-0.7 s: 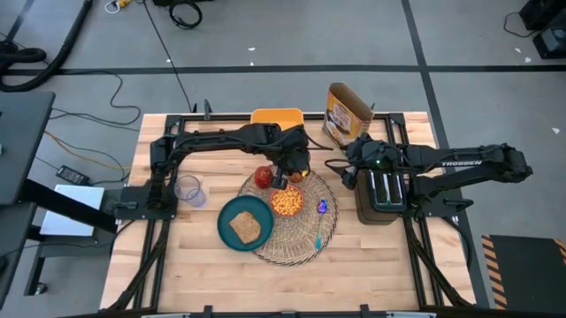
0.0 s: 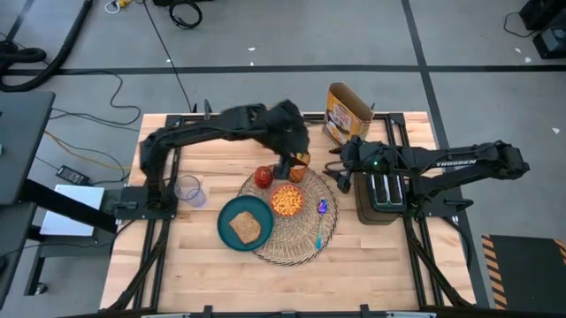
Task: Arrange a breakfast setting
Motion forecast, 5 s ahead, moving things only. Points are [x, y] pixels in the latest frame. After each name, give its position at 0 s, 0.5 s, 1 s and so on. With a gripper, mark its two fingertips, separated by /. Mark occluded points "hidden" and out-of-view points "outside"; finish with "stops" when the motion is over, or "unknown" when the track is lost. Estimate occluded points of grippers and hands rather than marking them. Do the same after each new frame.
robot's left gripper: [307, 155]/[305, 164] [274, 159]/[273, 163] [237, 180]/[237, 182] [220, 176]/[220, 179] [217, 180]/[217, 183] [218, 184]/[218, 186] stops
robot's right gripper: [323, 171]/[329, 152] [310, 198]/[310, 181] [321, 180]/[322, 170] [340, 174]/[340, 173] [352, 174]/[352, 174] [362, 177]/[362, 177] [355, 181]/[355, 181] [353, 182]/[353, 182] [353, 176]/[353, 175] stops

